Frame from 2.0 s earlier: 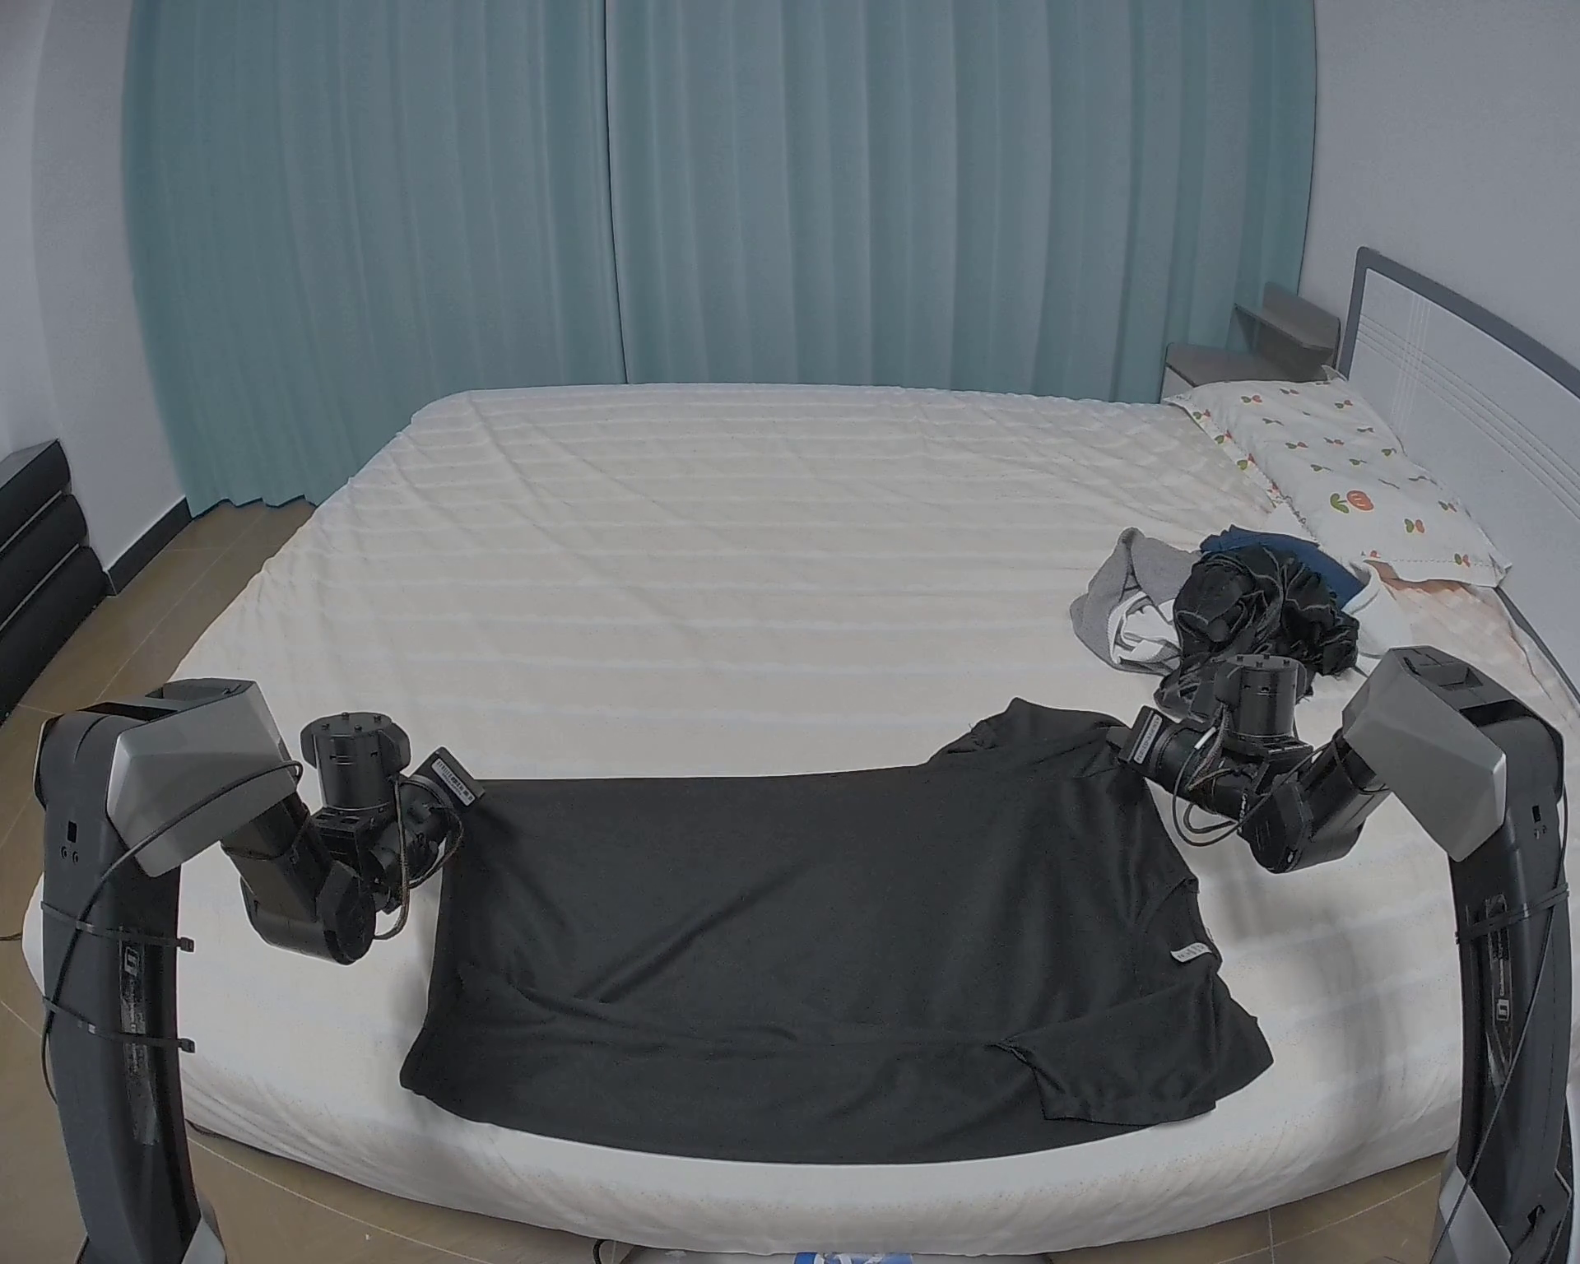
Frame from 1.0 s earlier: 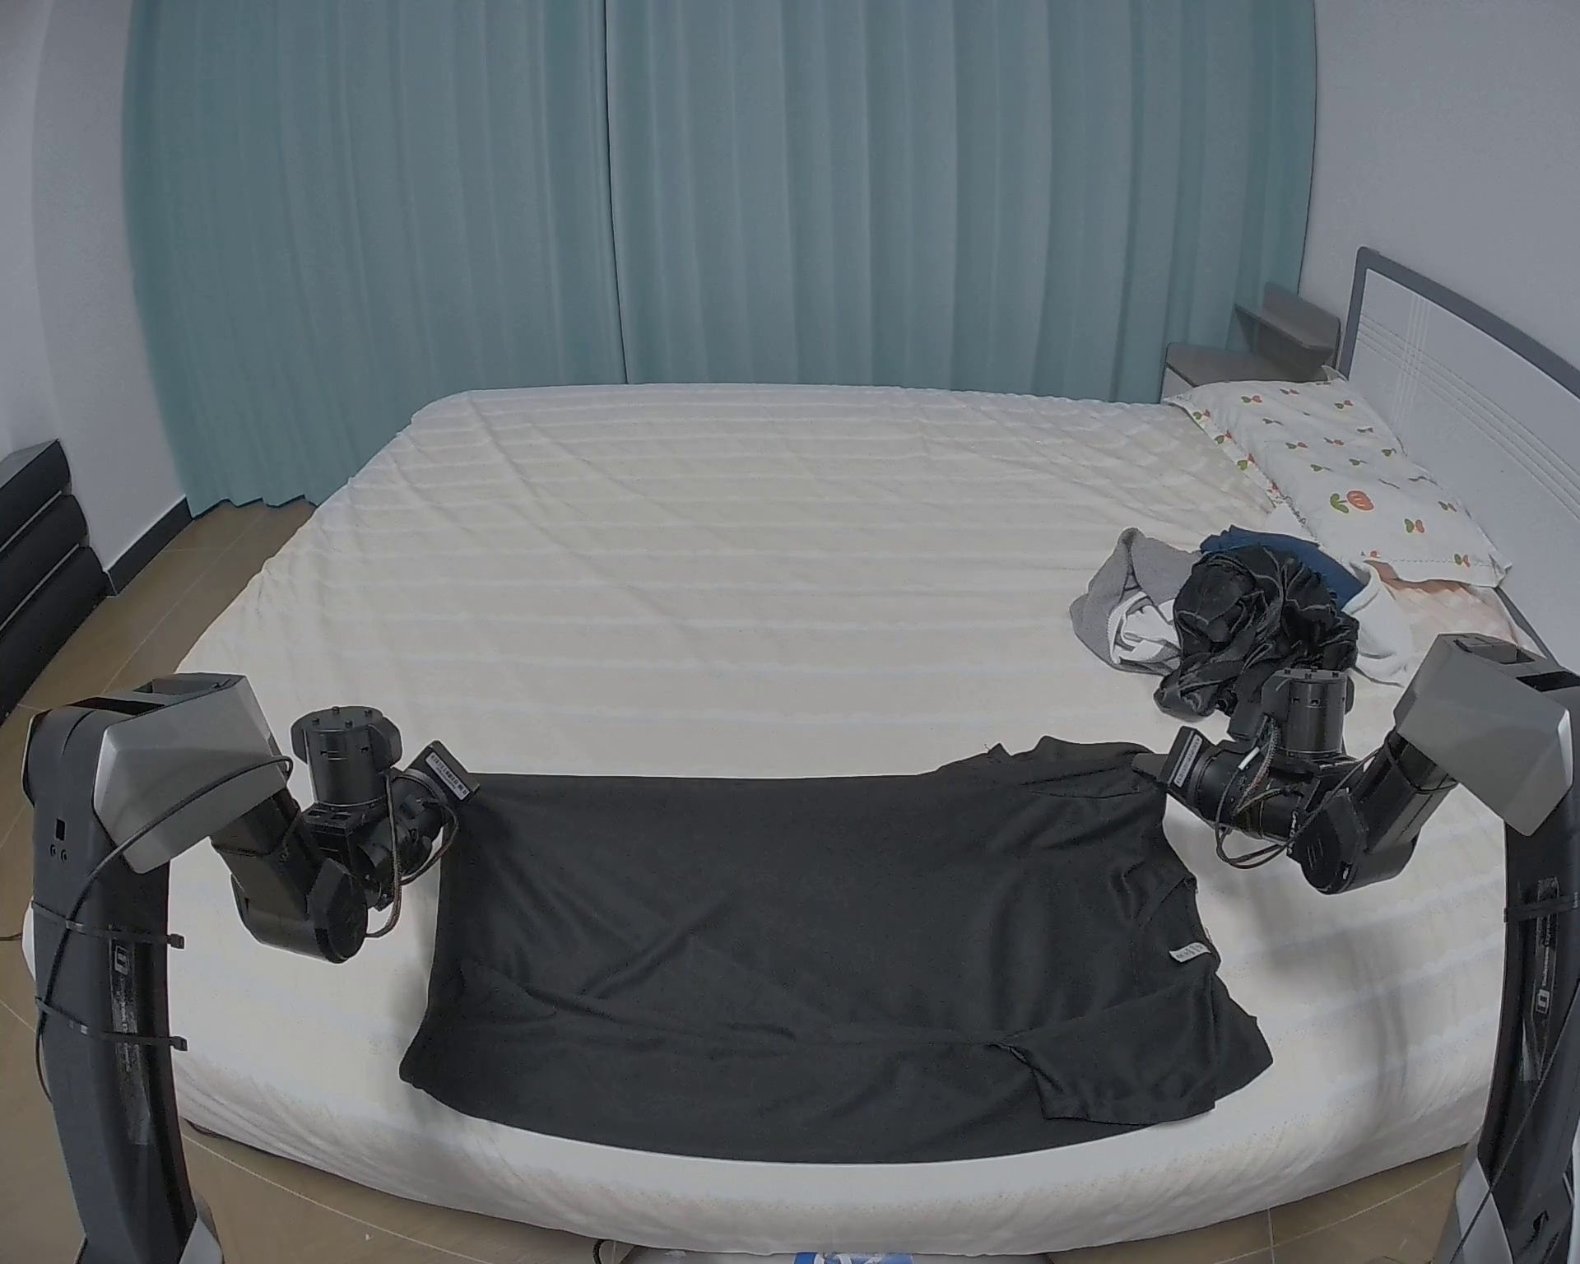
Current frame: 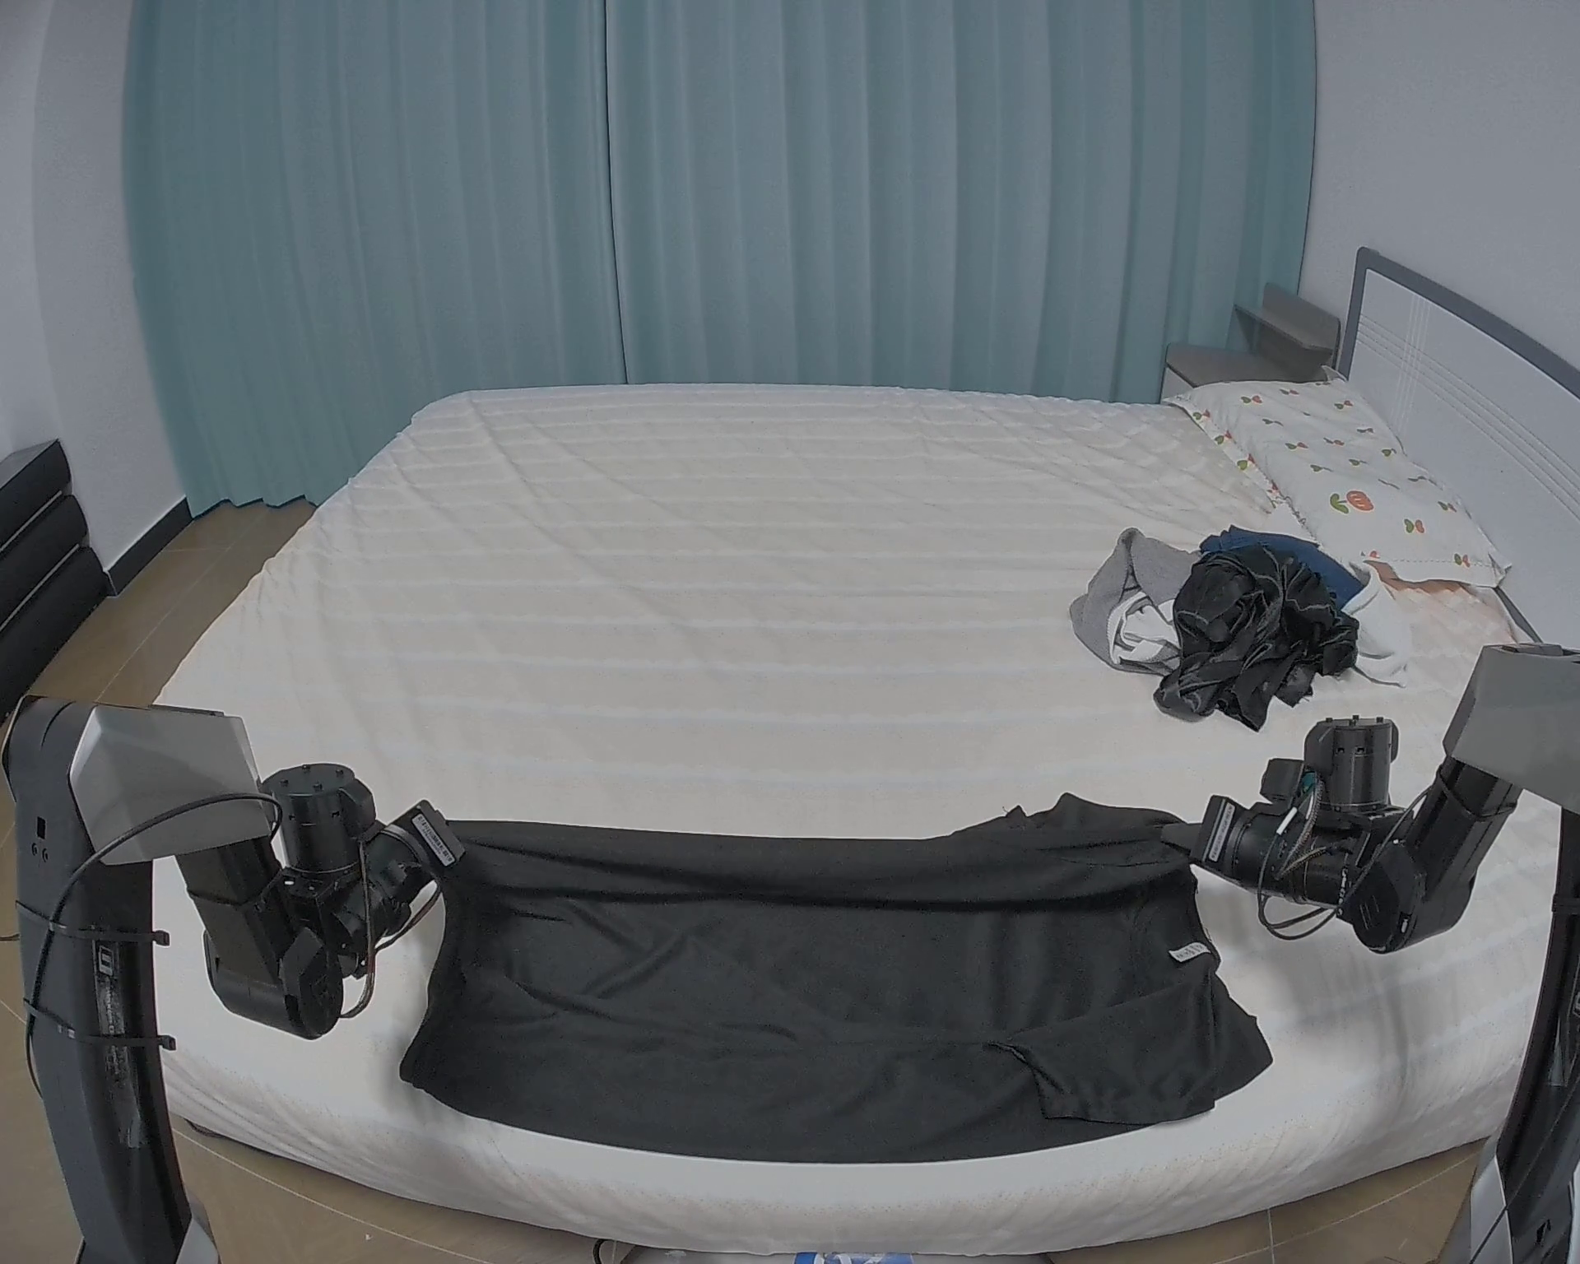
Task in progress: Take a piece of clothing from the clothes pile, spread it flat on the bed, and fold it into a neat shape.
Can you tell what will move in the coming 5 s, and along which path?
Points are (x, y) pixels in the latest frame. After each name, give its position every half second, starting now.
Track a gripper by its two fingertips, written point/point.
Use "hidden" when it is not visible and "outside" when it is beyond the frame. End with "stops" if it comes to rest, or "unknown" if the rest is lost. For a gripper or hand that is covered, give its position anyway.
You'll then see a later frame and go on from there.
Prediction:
black T-shirt: (839, 983) (839, 1015) stops
robot's left gripper: (430, 824)/(434, 820) (428, 909)/(433, 906) (414, 955)/(463, 931) (370, 923)/(439, 861) (422, 895)/(474, 824) (436, 923)/(483, 848) stops
robot's right gripper: (1175, 832)/(1179, 834) (1187, 931)/(1192, 932) (1172, 943)/(1230, 954) (1201, 853)/(1267, 889) (1188, 803)/(1229, 872) (1177, 824)/(1215, 898) (1165, 838)/(1204, 912) stops

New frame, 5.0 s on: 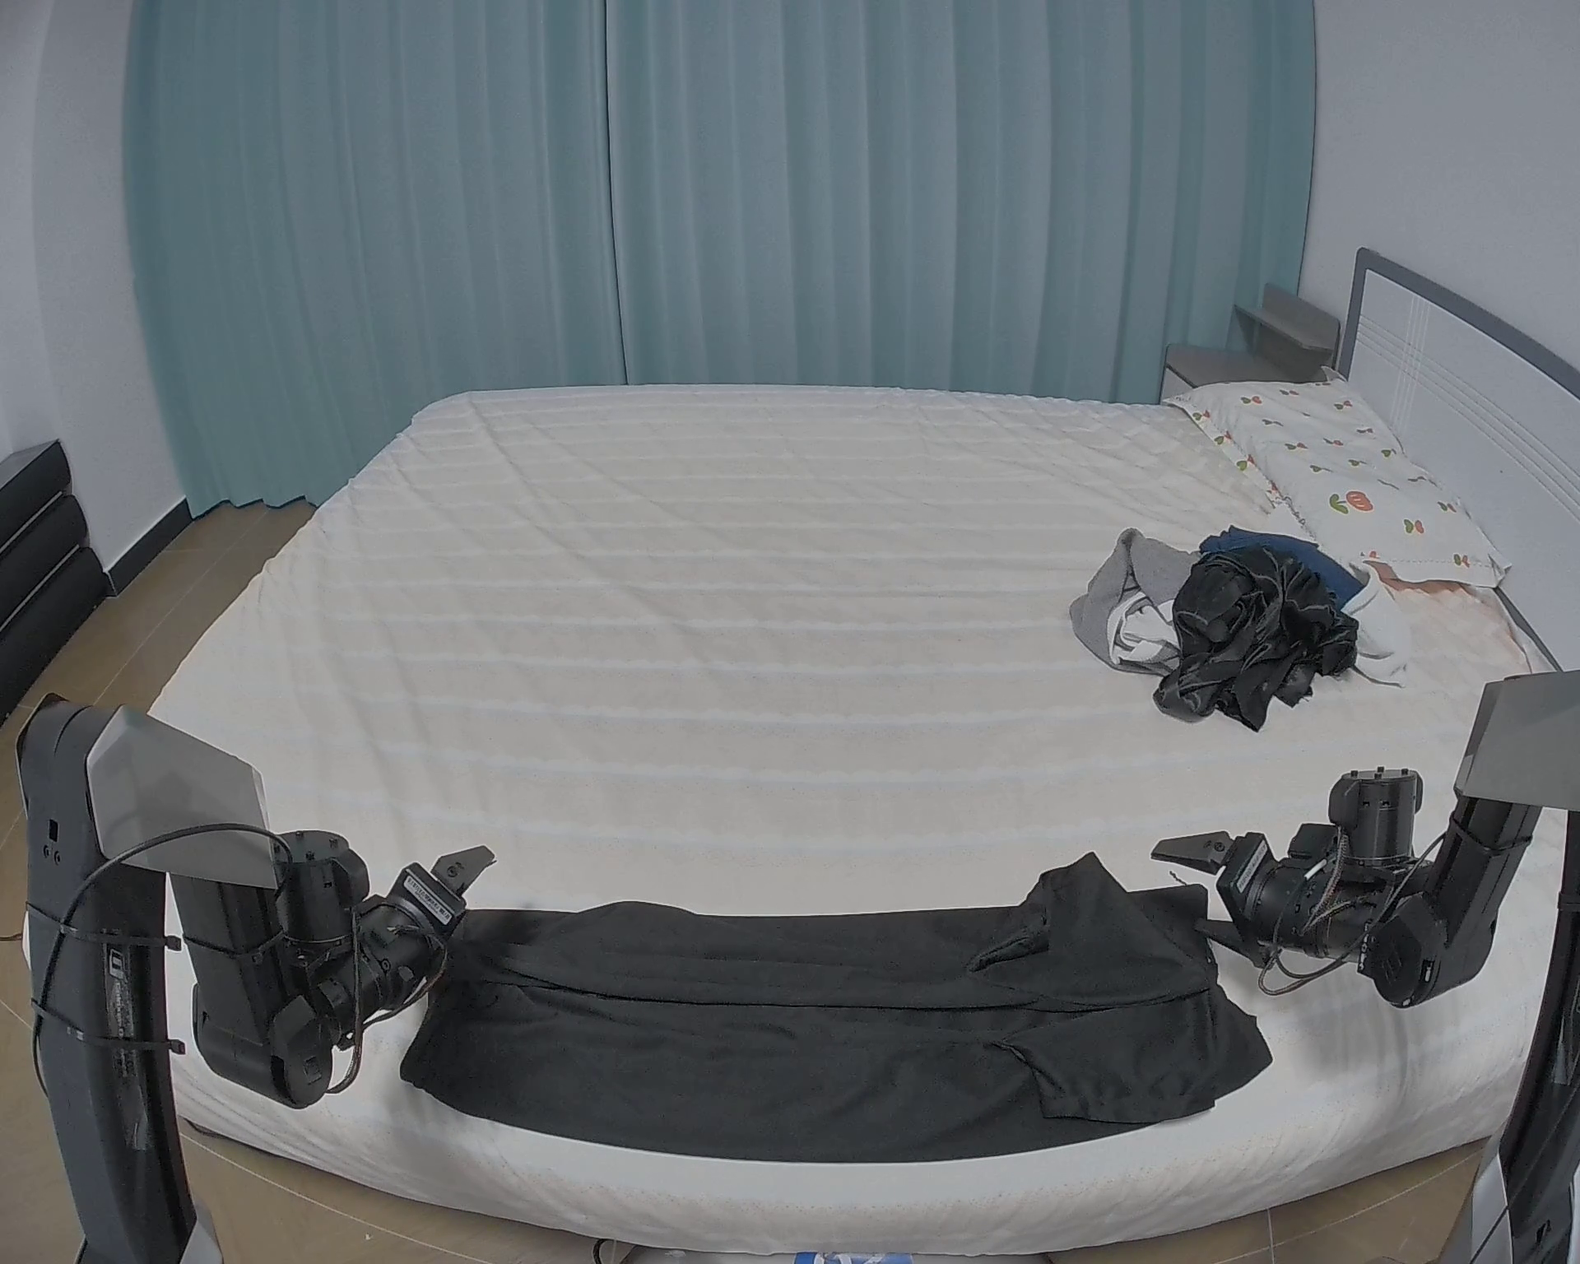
robot's left gripper: (438, 927)/(488, 854) (419, 902)/(487, 850) (435, 897)/(510, 852) (437, 906)/(513, 861) (468, 899)/(475, 895) (448, 877)/(452, 874) (445, 877)/(449, 874) (445, 881)/(448, 877) (445, 880)/(449, 877) (433, 854)/(436, 850) (432, 854)/(437, 848)
robot's right gripper: (1161, 842)/(1202, 914) (1159, 844)/(1200, 915) (1153, 847)/(1195, 918) (1151, 848)/(1193, 919) (1152, 846)/(1193, 917) (1162, 819)/(1202, 891) (1165, 805)/(1204, 874) (1173, 823)/(1215, 888) (1182, 878)/(1184, 881) (1207, 826)/(1209, 830) (1206, 830)/(1213, 840)

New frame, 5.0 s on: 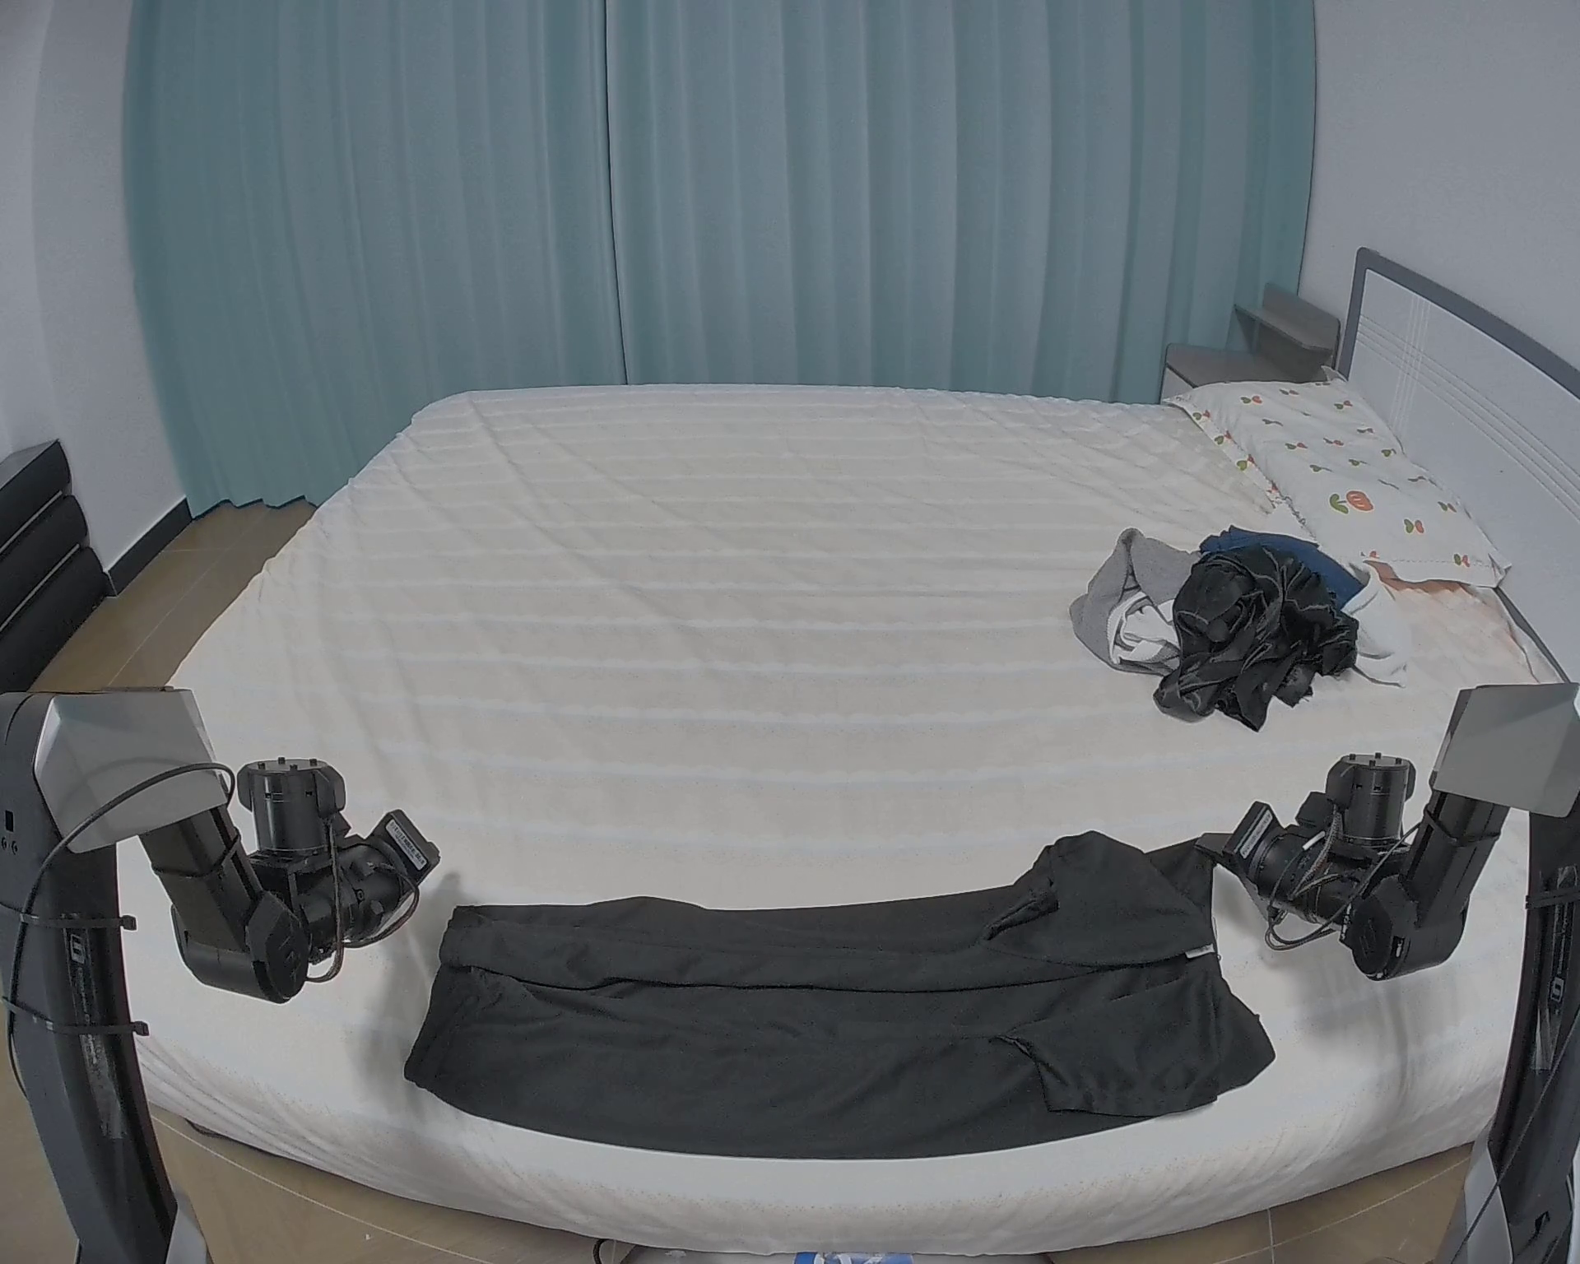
robot's left gripper: (432, 854)/(437, 848) (413, 891)/(467, 820) stops
robot's right gripper: (1206, 830)/(1213, 840) (1175, 781)/(1222, 844) (1032, 840)/(1099, 893) (979, 868)/(1056, 912) (943, 824)/(1017, 871) (959, 796)/(1029, 844) (1093, 819)/(1163, 860) (1100, 850)/(1170, 887) (1147, 891)/(1151, 893) (1181, 896)/(1185, 898) (1172, 908)/(1211, 922)

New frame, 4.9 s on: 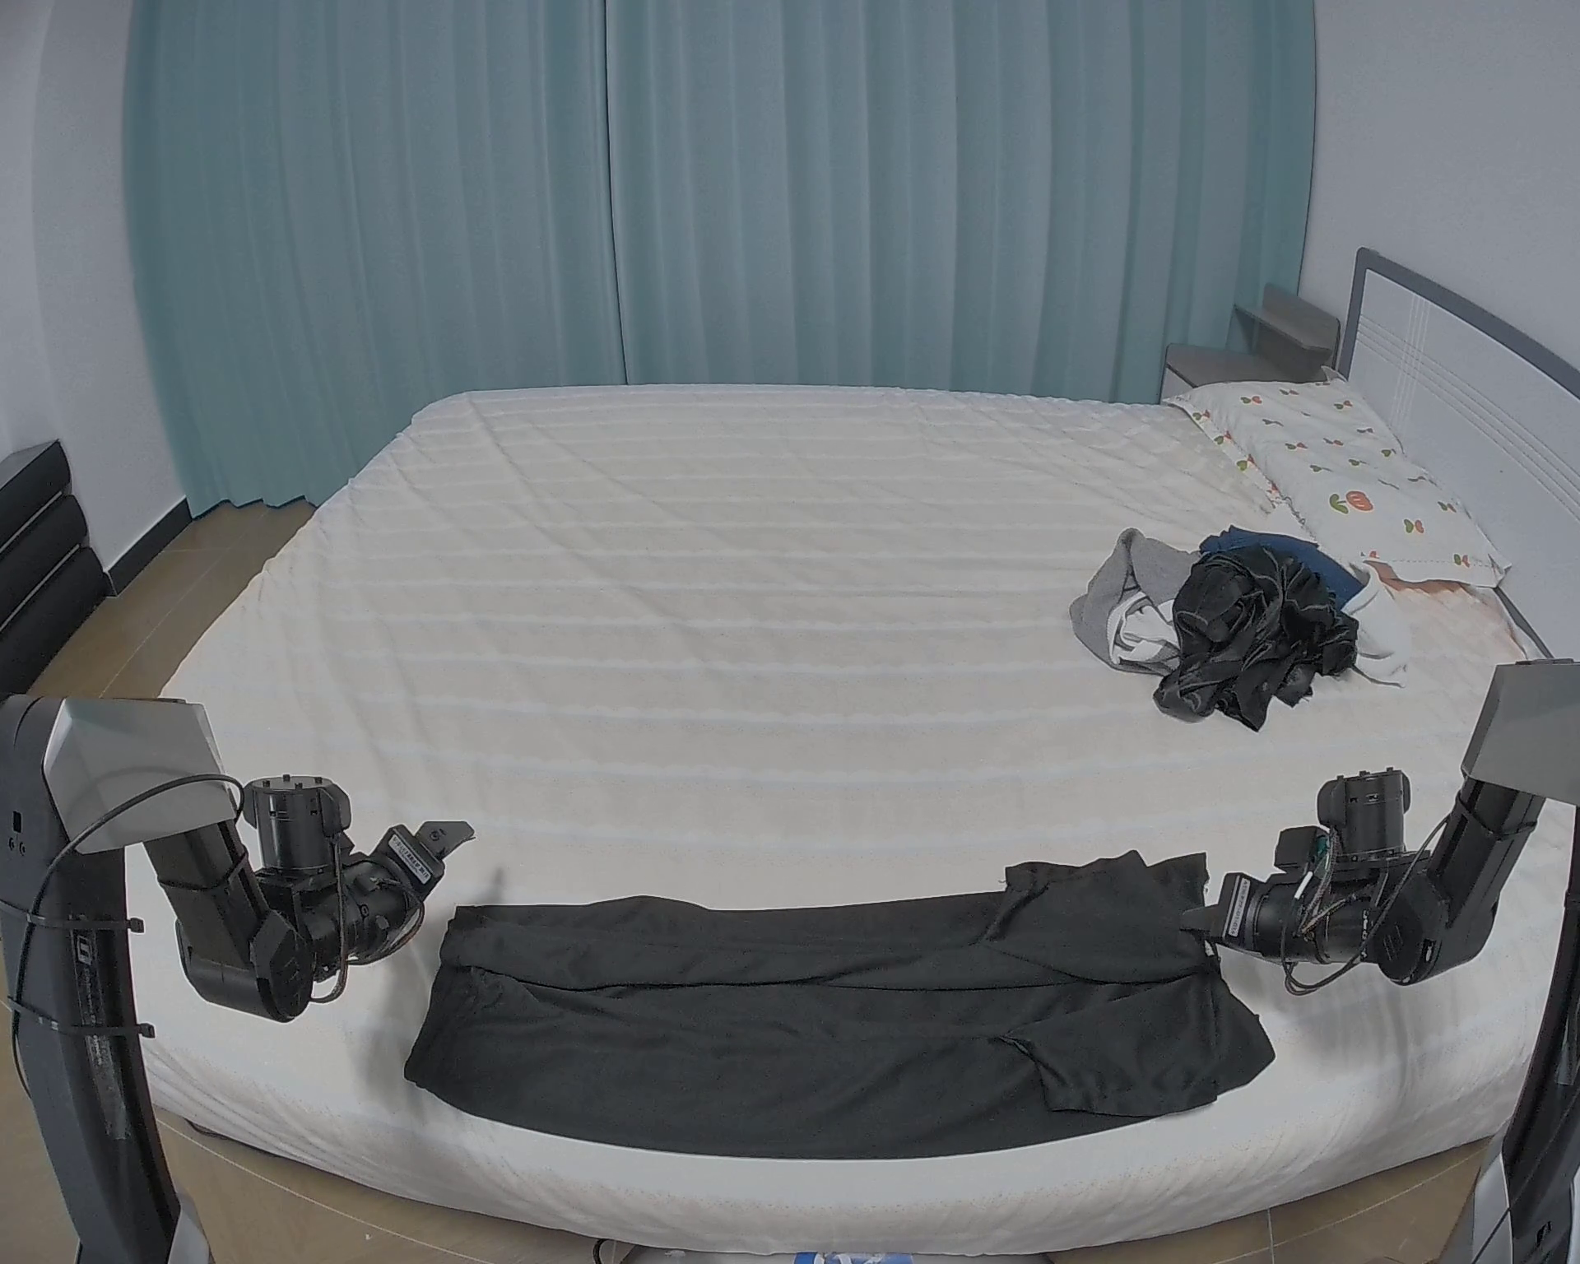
black T-shirt: (847, 1012) (847, 1012) (847, 1012) (847, 994) (847, 976) (846, 964) (842, 962) (839, 959) stops
robot's left gripper: (414, 900)/(468, 831) (410, 890)/(464, 819) (422, 893)/(483, 826) (422, 923)/(505, 871) (446, 919)/(529, 866) (474, 890)/(479, 887) (466, 848)/(470, 844) (466, 830)/(470, 826) (465, 829)/(470, 824) (466, 824)/(470, 820) (463, 760)/(467, 755)
robot's right gripper: (1186, 910)/(1196, 914) (1173, 866)/(1237, 913) (1161, 853)/(1217, 919) (1161, 872)/(1217, 938) (1156, 882)/(1213, 947) (1141, 878)/(1202, 946) (1106, 878)/(1174, 947) (1084, 873)/(1155, 942) (1093, 872)/(1147, 926) (1139, 874)/(1143, 878) (1137, 763)/(1140, 767)

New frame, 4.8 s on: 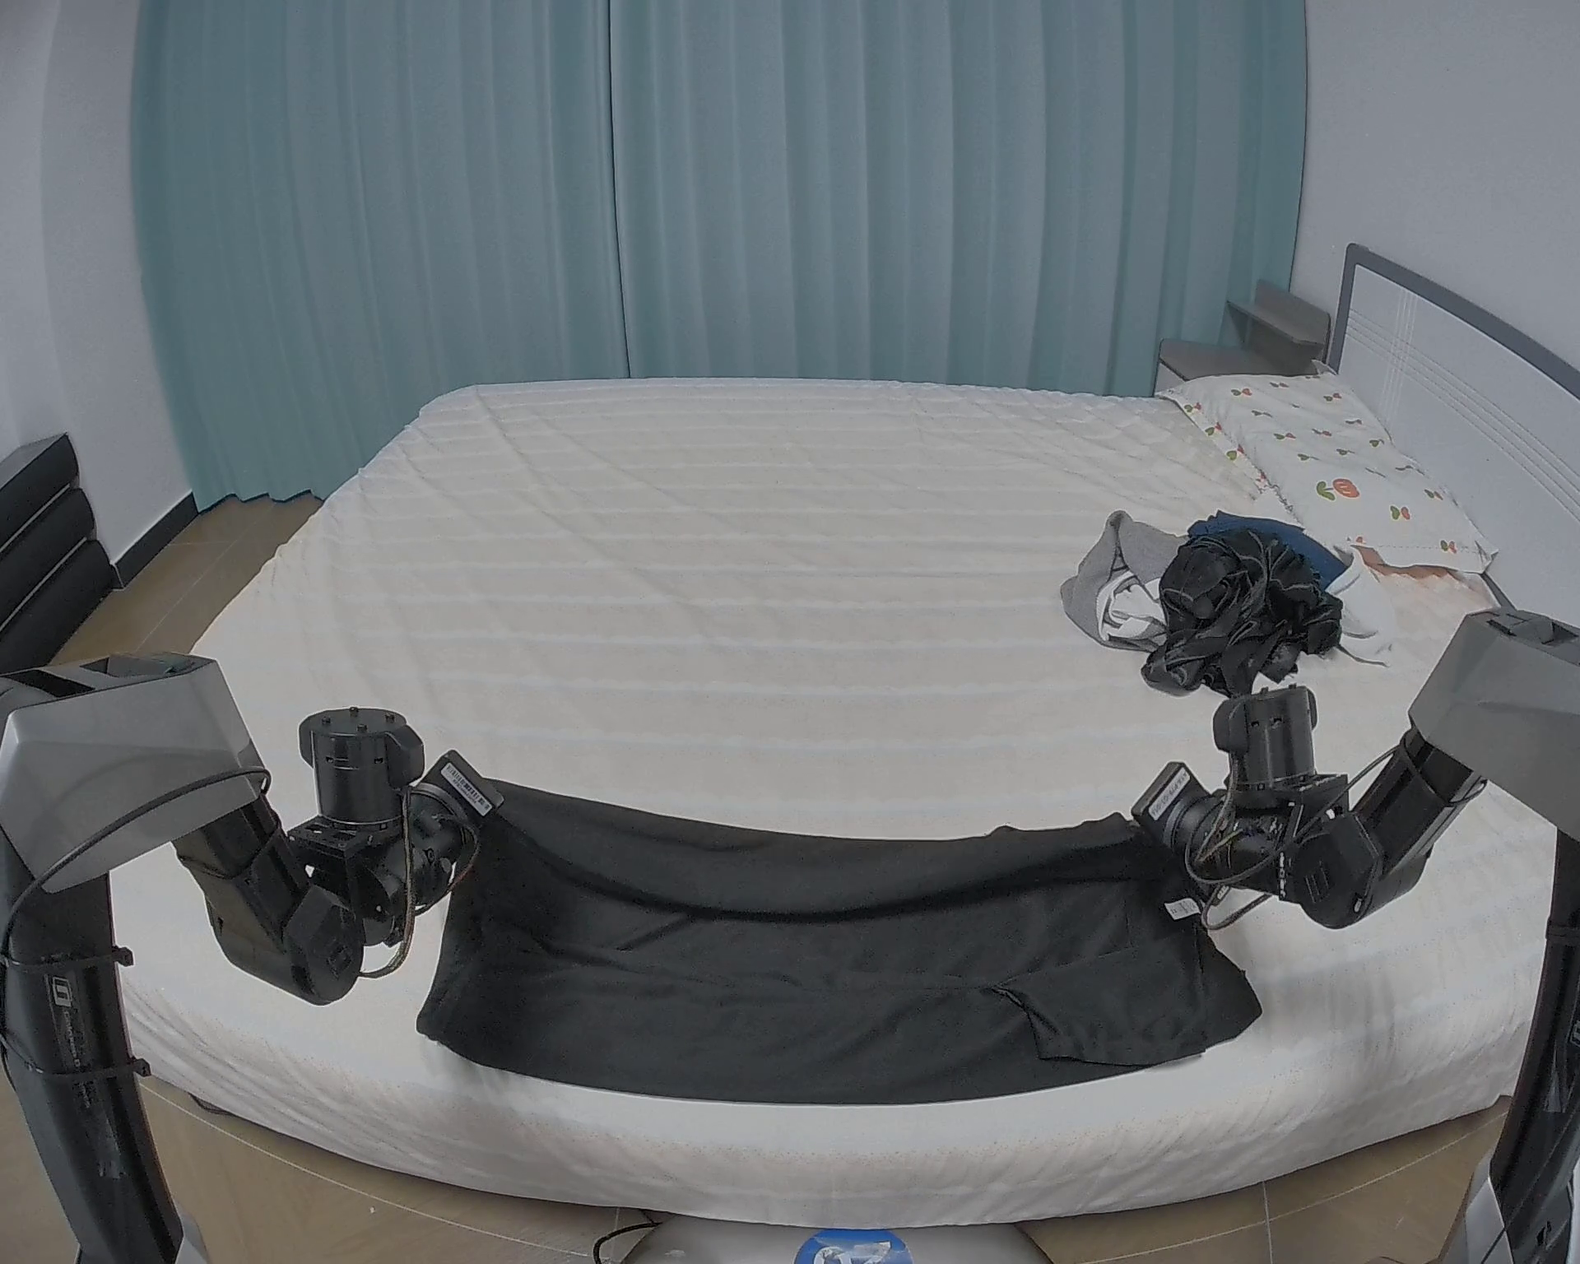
robot's left gripper: (470, 783)/(473, 778) (450, 768)/(453, 764) (444, 780)/(448, 776) (450, 854)/(455, 852) (460, 913)/(465, 912) (396, 937)/(499, 922) (407, 869)/(499, 830) (447, 877)/(522, 824) (478, 856)/(482, 853) (455, 856)/(459, 852) (421, 861)/(483, 794)
robot's right gripper: (1141, 800)/(1145, 804) (1134, 717)/(1137, 721) (1135, 753)/(1138, 757) (1149, 853)/(1153, 856) (1141, 905)/(1158, 914) (1133, 856)/(1213, 906) (1147, 831)/(1209, 900) (1139, 856)/(1198, 924) stops

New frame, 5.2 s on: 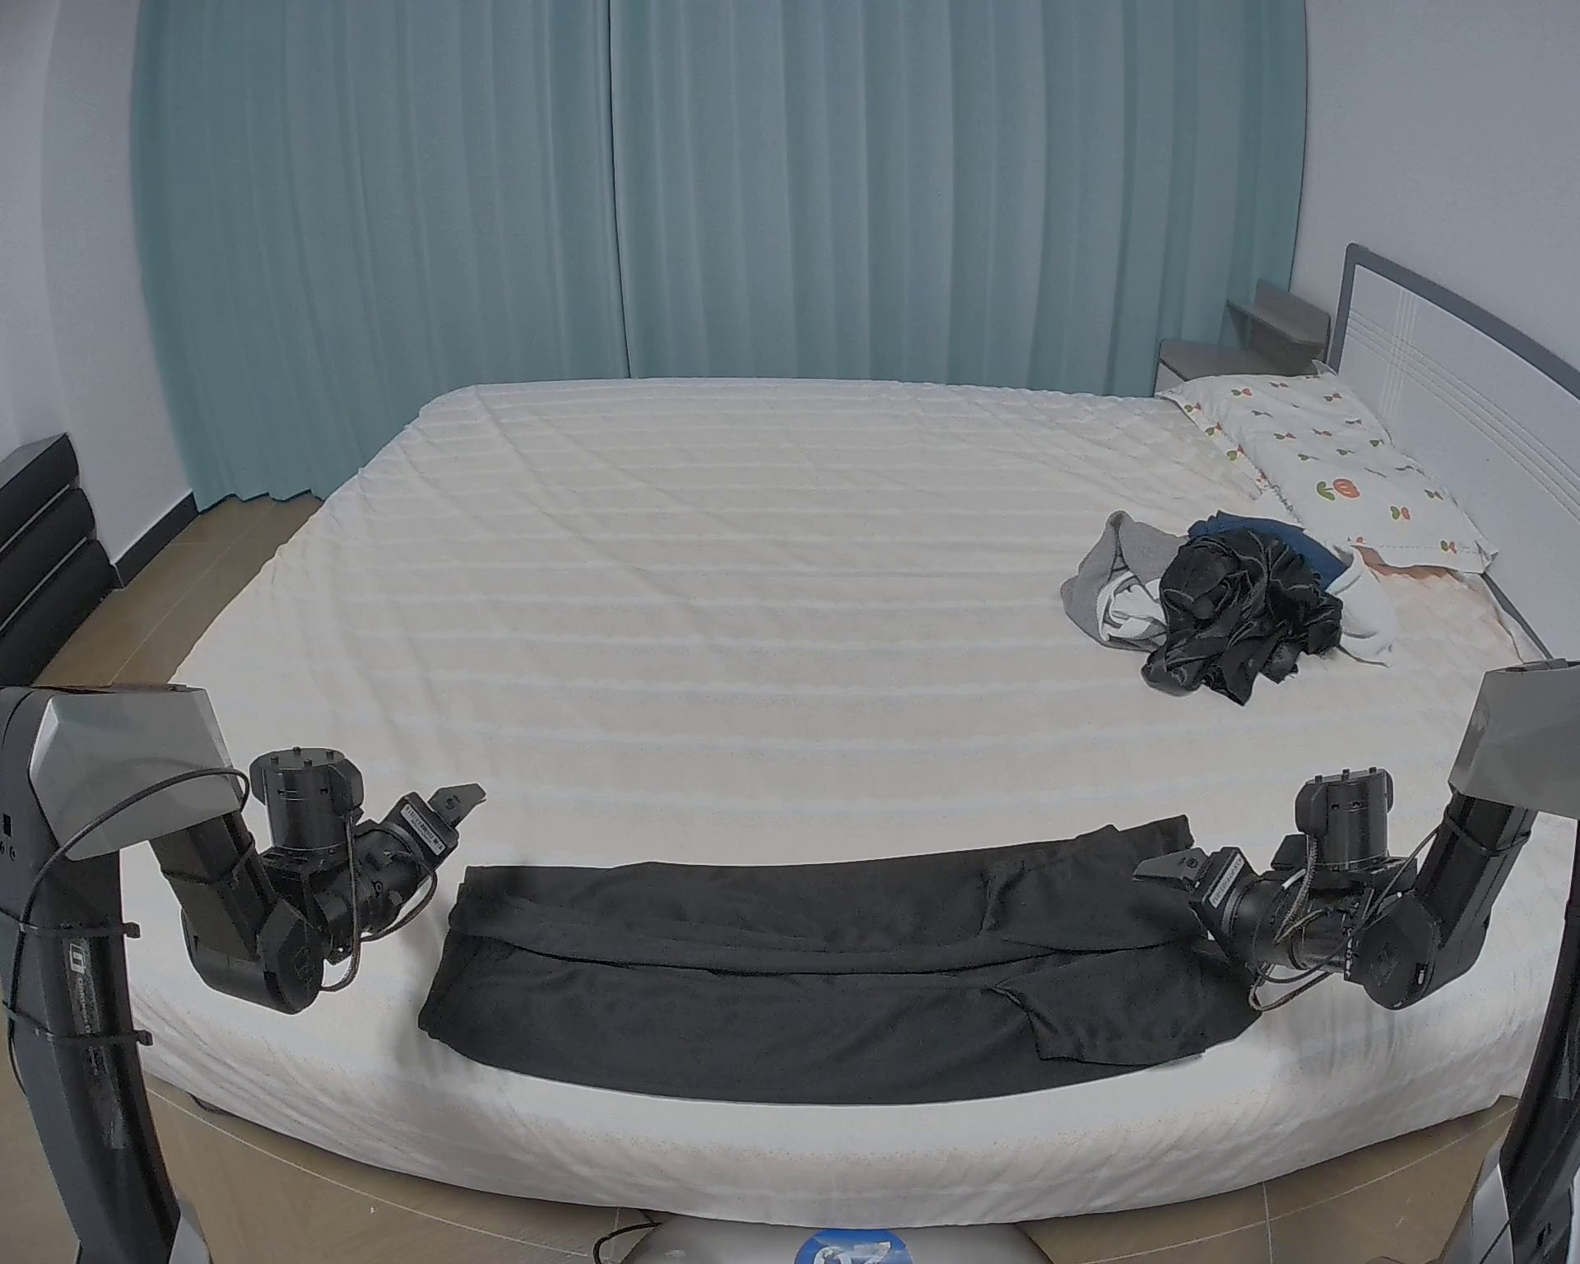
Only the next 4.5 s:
black T-shirt: (844, 970) (844, 991) (844, 1007) (844, 1009) (844, 1010) (846, 1010) (847, 994) (847, 970) (854, 959) (841, 961)
robot's left gripper: (415, 863)/(476, 793) (413, 875)/(482, 815) (431, 935)/(519, 911) (440, 958)/(533, 946) (439, 966)/(532, 959) (481, 955)/(488, 955) (474, 947)/(482, 946) (482, 886)/(488, 884) (516, 862)/(524, 860) (596, 873)/(605, 871)

